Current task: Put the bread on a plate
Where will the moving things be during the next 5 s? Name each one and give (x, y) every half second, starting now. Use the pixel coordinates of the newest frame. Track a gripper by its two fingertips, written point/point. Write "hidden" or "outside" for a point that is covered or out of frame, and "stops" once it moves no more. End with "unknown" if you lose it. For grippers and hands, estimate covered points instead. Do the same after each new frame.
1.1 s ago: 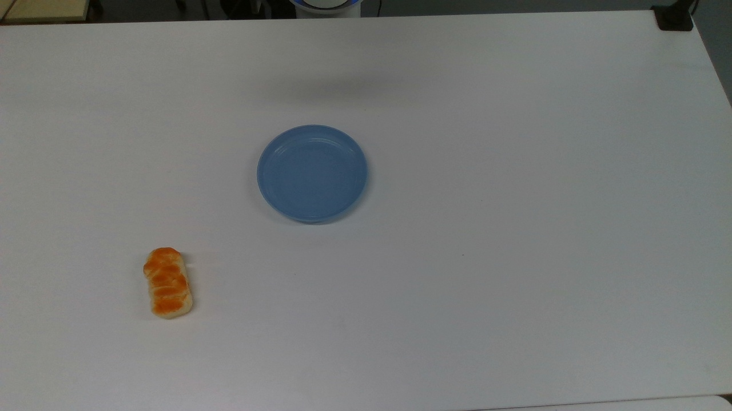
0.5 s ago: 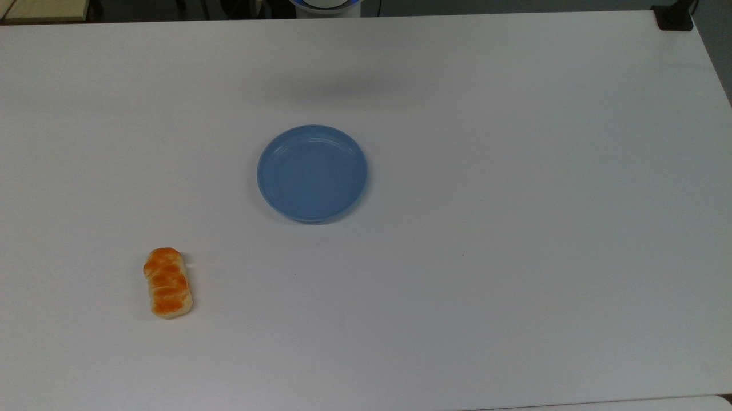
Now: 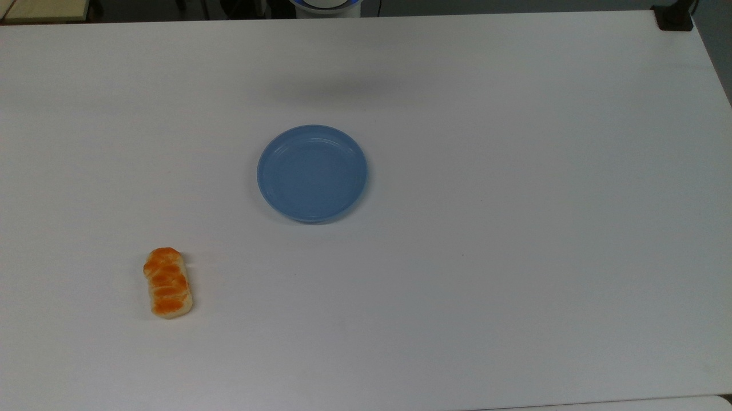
black two-finger gripper: outside outside (140, 14)/(216, 6) (132, 47)/(209, 40) (124, 117)/(201, 112) (129, 186)/(201, 190) (153, 241)/(220, 246) (156, 269)/(220, 274) (136, 269)/(200, 276) (128, 269)/(192, 274) (133, 271)/(193, 274)

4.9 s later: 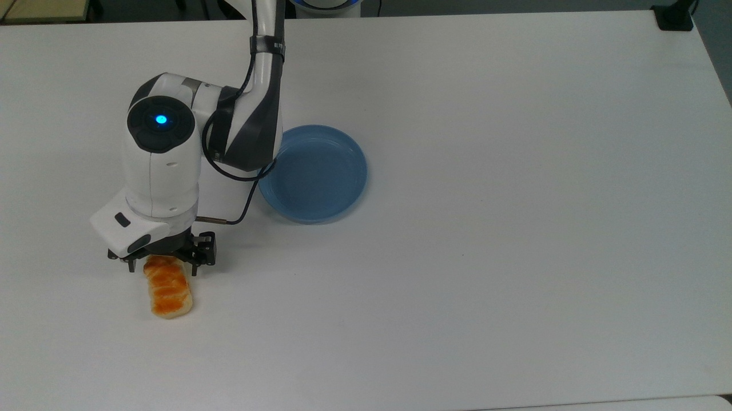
golden bread roll: (168, 282) (167, 284) (163, 276) (180, 229) (259, 140) (318, 141) (316, 158) (308, 165) stops
black two-finger gripper: (132, 271)/(194, 274) (145, 274)/(182, 275) (145, 266)/(176, 266) (161, 218)/(195, 217) (237, 131)/(271, 128) (299, 133)/(328, 131) (300, 149)/(327, 150) (289, 154)/(323, 158) (270, 142)/(321, 154) outside outside

